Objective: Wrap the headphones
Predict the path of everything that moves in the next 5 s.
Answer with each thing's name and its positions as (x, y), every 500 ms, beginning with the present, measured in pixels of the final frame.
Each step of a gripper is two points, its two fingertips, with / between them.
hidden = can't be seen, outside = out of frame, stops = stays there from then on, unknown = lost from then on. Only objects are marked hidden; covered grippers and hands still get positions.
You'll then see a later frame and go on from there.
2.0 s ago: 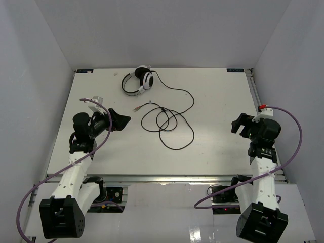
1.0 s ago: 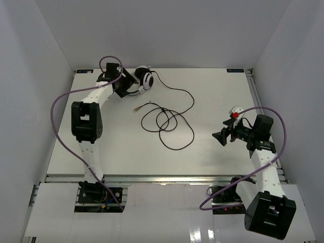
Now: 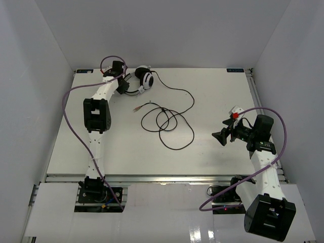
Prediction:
white and black headphones: (138, 80) (143, 84) (146, 92) (147, 95) (148, 85) (148, 76) (143, 92) (160, 119) (160, 118) (173, 125) (184, 117)
black headphone cable: (168, 114) (169, 116) (168, 122) (167, 123) (167, 120) (168, 118) (171, 117) (178, 113) (177, 116) stops
robot's left gripper: (124, 93)/(126, 90) (124, 93)/(124, 93) (124, 94)/(124, 94) (129, 102)/(129, 102) (132, 98)/(132, 98) (134, 91)/(134, 91) (120, 93)/(120, 93) (138, 110)/(138, 110) (138, 110)/(138, 110) (155, 116)/(155, 116) (161, 107)/(161, 107)
robot's right gripper: (212, 133)/(222, 122) (211, 139)/(219, 126) (192, 124)/(198, 108) (180, 136)/(179, 117) (174, 132)/(178, 120) (176, 124)/(176, 124) (203, 91)/(203, 91) (196, 82)/(196, 82) (189, 90)/(189, 90) (191, 86)/(191, 86) (189, 95)/(189, 95)

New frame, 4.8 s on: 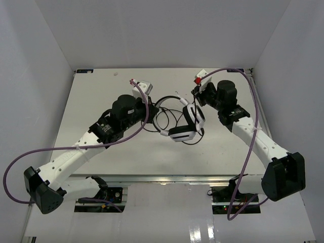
white and black headphones: (181, 120) (188, 111) (195, 98) (178, 62) (173, 68) (169, 94) (172, 114) (183, 126) (194, 92) (186, 36) (171, 40)
black headphone cable: (175, 116) (176, 118) (177, 116) (170, 111) (170, 108) (171, 113) (172, 116) (175, 120) (173, 107) (167, 95) (163, 93)
robot's left gripper: (159, 109)/(159, 109) (167, 101)/(167, 101) (174, 91)/(174, 91) (157, 72)/(157, 72) (143, 63)/(143, 63) (144, 100)/(144, 100) (151, 110)/(151, 110) (162, 111)/(162, 111) (173, 85)/(173, 85) (164, 45)/(164, 45) (143, 53)/(143, 53)
robot's right gripper: (191, 91)/(192, 91) (182, 108)/(184, 102) (179, 113)/(180, 100) (172, 141)/(172, 137) (170, 116)/(170, 116) (193, 96)/(193, 96) (187, 96)/(188, 96) (181, 112)/(183, 102) (177, 120)/(177, 109) (168, 122)/(167, 118) (172, 124)/(172, 124)

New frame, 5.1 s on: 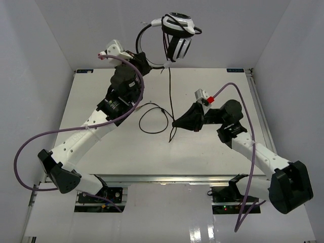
white and black headphones: (169, 41) (165, 84) (158, 93) (158, 72) (172, 68) (172, 100) (179, 110) (183, 109) (184, 101) (179, 68) (170, 48)
black headphone cable: (163, 93) (167, 106) (166, 109) (165, 105) (168, 103) (168, 111) (173, 112) (173, 113) (171, 110) (166, 94) (162, 87)
robot's left gripper: (143, 53)/(143, 53) (139, 78)/(139, 78) (138, 94)/(138, 94) (136, 82)/(136, 82) (153, 77)/(153, 77) (152, 100)/(152, 100) (160, 102)/(160, 102) (162, 100)/(162, 100) (164, 92)/(164, 92) (161, 74)/(161, 74) (153, 60)/(153, 60)
robot's right gripper: (172, 123)/(172, 123) (188, 93)/(188, 93) (190, 97)/(190, 97) (186, 118)/(186, 118) (184, 117)/(184, 117) (196, 91)/(196, 91) (197, 87)/(197, 87) (197, 99)/(197, 99) (187, 113)/(190, 101) (174, 117)/(176, 108) (166, 117)/(166, 117)

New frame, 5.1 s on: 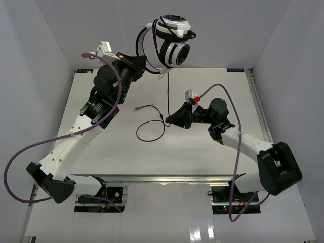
white and black headphones: (167, 44) (162, 73) (160, 96) (167, 110) (174, 114) (182, 102) (183, 97) (180, 95) (176, 78) (174, 69) (172, 92)
black headphone cable: (161, 86) (162, 101) (164, 112) (167, 119) (171, 119) (175, 109) (178, 105) (175, 105) (171, 92) (170, 89) (174, 100)
robot's left gripper: (145, 56)/(145, 56) (131, 72)/(131, 72) (137, 94)/(137, 94) (148, 102)/(148, 102) (158, 99)/(158, 99) (166, 87)/(166, 87) (162, 85)/(162, 85) (156, 85)/(156, 85) (153, 76)/(153, 76) (147, 61)/(147, 61) (150, 87)/(150, 87)
robot's right gripper: (165, 120)/(165, 120) (175, 115)/(175, 115) (186, 100)/(186, 99) (185, 98)/(185, 98) (181, 111)/(181, 107) (171, 112)/(171, 105) (195, 96)/(208, 90) (184, 138)/(184, 120) (173, 125)/(175, 118) (171, 122)/(171, 122) (184, 103)/(184, 103)

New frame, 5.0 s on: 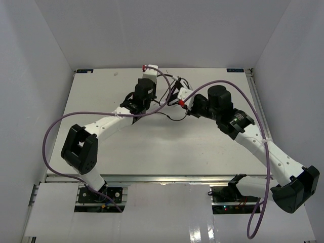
white and black headphones: (172, 91) (171, 110) (173, 123) (183, 118) (190, 88) (184, 67) (161, 54) (172, 105) (177, 135) (174, 132) (170, 128)
black headphone cable: (174, 99) (179, 112) (182, 121) (184, 119) (187, 94) (186, 72) (166, 61) (174, 108) (180, 135) (175, 131) (171, 127)
robot's left gripper: (150, 85)/(150, 85) (151, 100)/(151, 100) (157, 109)/(157, 109) (165, 107)/(165, 107) (170, 77)/(170, 77) (162, 63)/(162, 63) (138, 61)/(138, 61) (153, 104)/(153, 104) (164, 122)/(164, 122) (160, 128)/(160, 128) (151, 122)/(152, 122)
robot's right gripper: (181, 104)/(181, 104) (195, 99)/(195, 99) (191, 103)/(193, 101) (182, 114)/(184, 105) (175, 113)/(175, 105) (173, 115)/(173, 112) (166, 114)/(166, 114) (183, 103)/(183, 102) (188, 108)/(190, 103) (188, 122)/(191, 111) (196, 117)/(204, 103)

